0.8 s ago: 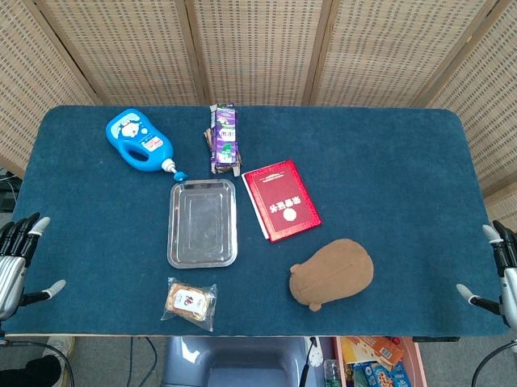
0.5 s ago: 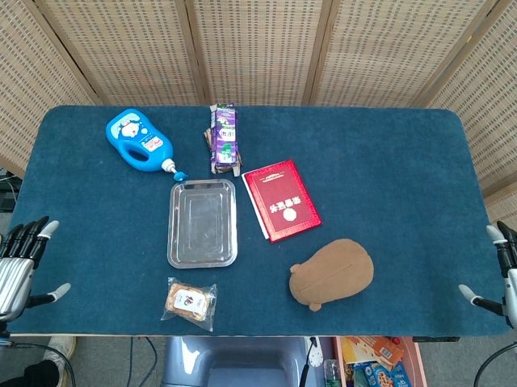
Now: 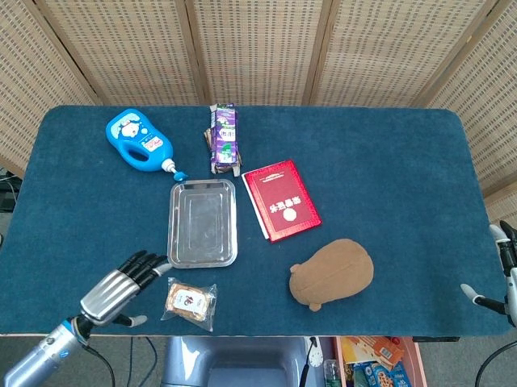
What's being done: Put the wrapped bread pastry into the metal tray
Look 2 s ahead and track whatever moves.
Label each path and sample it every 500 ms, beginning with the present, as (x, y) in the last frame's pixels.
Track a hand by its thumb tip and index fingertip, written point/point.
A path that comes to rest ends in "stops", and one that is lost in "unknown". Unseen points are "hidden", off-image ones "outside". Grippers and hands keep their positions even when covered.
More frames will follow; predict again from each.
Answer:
wrapped bread pastry: (190, 303) (188, 305) (186, 282) (192, 232) (212, 228)
left robot hand: (145, 318)/(171, 265) (164, 319)/(186, 279) (175, 296)/(191, 263) (181, 246)/(190, 209) (200, 242)/(209, 202)

